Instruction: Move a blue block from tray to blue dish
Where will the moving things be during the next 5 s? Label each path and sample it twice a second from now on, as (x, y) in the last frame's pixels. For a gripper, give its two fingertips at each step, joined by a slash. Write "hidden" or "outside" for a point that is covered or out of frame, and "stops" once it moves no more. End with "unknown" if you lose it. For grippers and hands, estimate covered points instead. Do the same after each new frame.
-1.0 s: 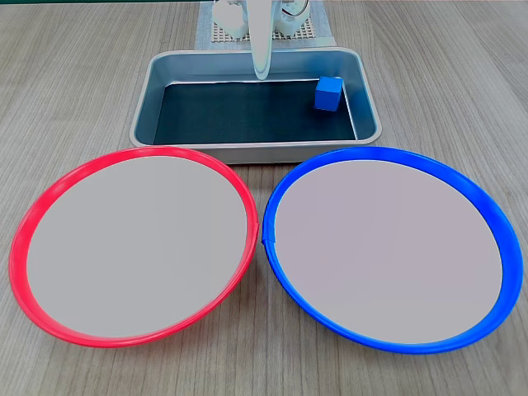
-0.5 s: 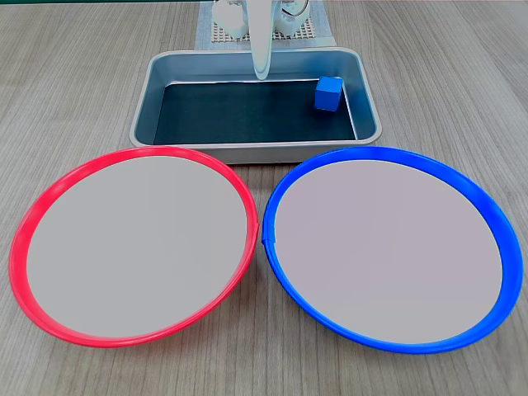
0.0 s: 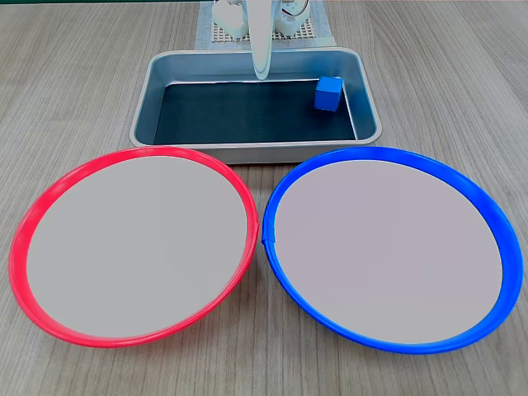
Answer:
blue block: (328, 94) (328, 94) (328, 94) (328, 86) (328, 78) (364, 126) (391, 274) (382, 290) stops
white robot gripper: (262, 78)/(262, 72) (271, 79)/(271, 73) (309, 48)/(336, 53) (307, 57)/(338, 63) (306, 66)/(340, 72) (338, 127)/(382, 130) (361, 196)/(456, 249) (273, 58)/(276, 57) (268, 65)/(269, 62) (262, 72)/(262, 67) (257, 79)/(255, 72)

